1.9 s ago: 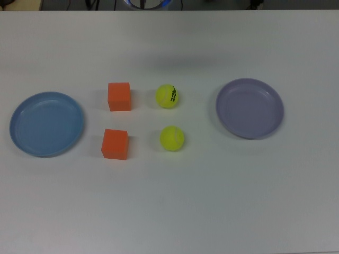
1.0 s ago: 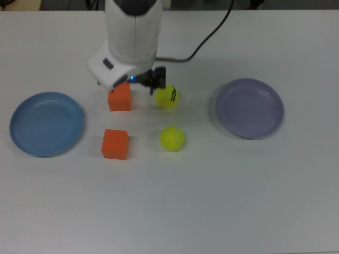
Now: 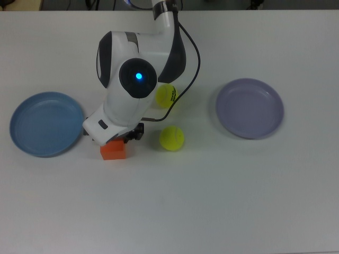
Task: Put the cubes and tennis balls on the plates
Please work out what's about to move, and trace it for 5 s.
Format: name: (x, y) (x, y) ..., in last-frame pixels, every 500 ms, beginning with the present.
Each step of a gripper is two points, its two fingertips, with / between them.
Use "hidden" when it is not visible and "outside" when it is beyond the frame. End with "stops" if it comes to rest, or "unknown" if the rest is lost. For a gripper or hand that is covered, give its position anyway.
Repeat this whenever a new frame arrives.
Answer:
orange cube: (113, 145) (107, 146) (58, 119) (45, 139) (47, 138) stops
orange cube: hidden hidden (120, 97) (120, 97) (120, 97) (120, 97) (120, 97) (120, 97) (118, 97) (110, 98) (74, 103)
gripper: (95, 138)/(125, 141) (98, 139)/(120, 143) (45, 104)/(67, 112) (36, 130)/(57, 136) (24, 124)/(59, 136) (59, 90)/(95, 97) (99, 83)/(130, 85) (107, 89)/(136, 89) (103, 95)/(131, 96) (105, 99)/(125, 100) (63, 92)/(85, 97)

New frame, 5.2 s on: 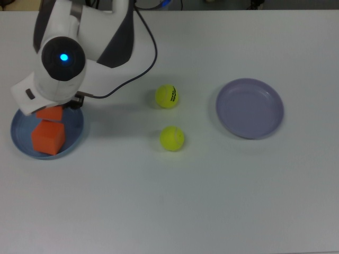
orange cube: (50, 106) (46, 112) (42, 115) stops
plain yellow tennis ball: (172, 138) (172, 138) (172, 138) (172, 138) (172, 138) (172, 138) (173, 138) (178, 138) (212, 132) (253, 118) (248, 119)
gripper: (42, 99)/(65, 105) (34, 105)/(59, 112) (29, 103)/(62, 112) (70, 110)/(104, 117) (144, 115)/(173, 117) (161, 127)/(188, 127) (161, 137)/(186, 136) (163, 139)/(181, 138) (200, 133)/(219, 132) (242, 119)/(259, 117) (244, 117)/(262, 114)

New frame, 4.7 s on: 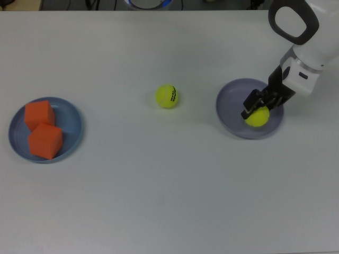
plain yellow tennis ball: (257, 115) (241, 122) (231, 113) (229, 109) stops
yellow tennis ball with black logo: (167, 96) (167, 96) (167, 96) (166, 98) (164, 101) (162, 104) (164, 108) (211, 113) (248, 113) (256, 116) (250, 120)
gripper: (246, 117)/(262, 115) (241, 115)/(263, 112) (200, 93)/(222, 92) (150, 85)/(174, 82) (148, 91)/(170, 87) (149, 104)/(169, 99) (148, 109)/(164, 106) (195, 118)/(212, 115) (239, 122)/(253, 118) (250, 117)/(263, 113) (247, 116)/(267, 112)

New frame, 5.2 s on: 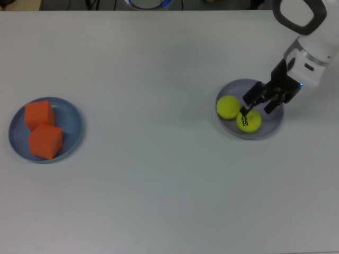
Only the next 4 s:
gripper: (244, 114)/(267, 112) (182, 91)/(222, 97) (91, 27)/(135, 36) (76, 19)/(119, 28) (77, 21)/(119, 30) (69, 26)/(109, 36) (69, 23)/(111, 32) (68, 24)/(110, 31) (66, 24)/(108, 30)

